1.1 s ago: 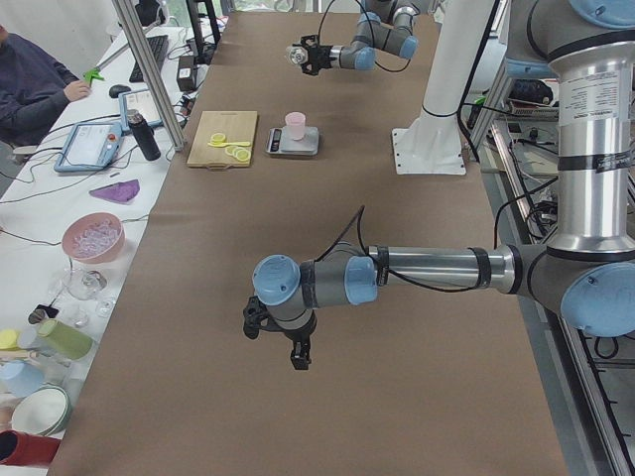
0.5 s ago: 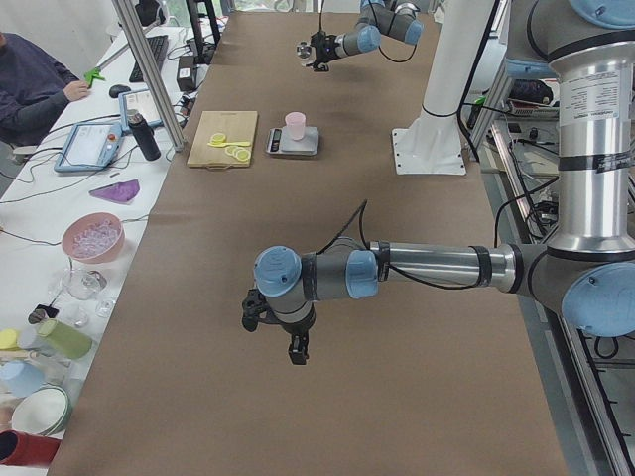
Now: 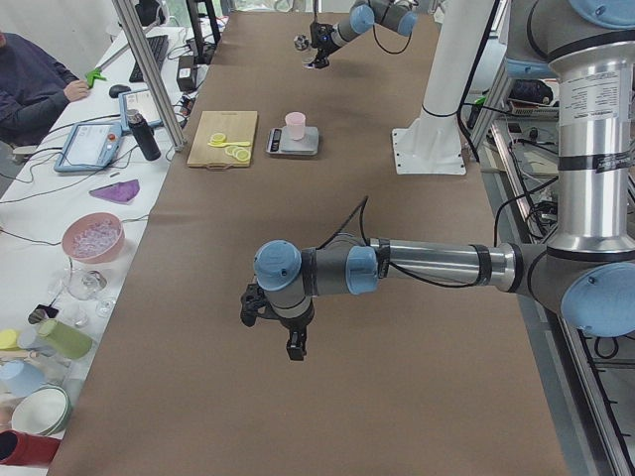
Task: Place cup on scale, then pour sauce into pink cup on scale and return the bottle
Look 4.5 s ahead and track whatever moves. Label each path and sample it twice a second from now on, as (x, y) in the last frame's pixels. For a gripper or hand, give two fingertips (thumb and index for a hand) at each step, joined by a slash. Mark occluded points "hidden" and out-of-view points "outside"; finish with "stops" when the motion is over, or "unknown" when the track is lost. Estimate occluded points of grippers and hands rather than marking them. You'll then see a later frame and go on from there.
clear glass sauce bottle: (303, 44) (305, 60) (310, 76) (329, 80) stops
person's hand: (86, 82)/(90, 88) (86, 82)/(91, 88) (86, 82)/(91, 88) (86, 82)/(91, 88) (90, 79)/(96, 85) (96, 75)/(102, 81) (101, 71)/(108, 76) (100, 70)/(106, 76) stops
robot's left gripper: (302, 353)/(307, 317) (302, 352)/(308, 316) (302, 350)/(308, 314) (305, 347)/(311, 311) (303, 345)/(309, 309) stops
robot's right gripper: (311, 66)/(310, 51) (308, 69)/(306, 56) (308, 63)/(307, 53) (301, 53)/(301, 50) (307, 61)/(307, 60) (322, 67)/(320, 59) (330, 72)/(327, 61) (317, 54)/(313, 44) (313, 19)/(310, 9) (320, 12)/(320, 2)

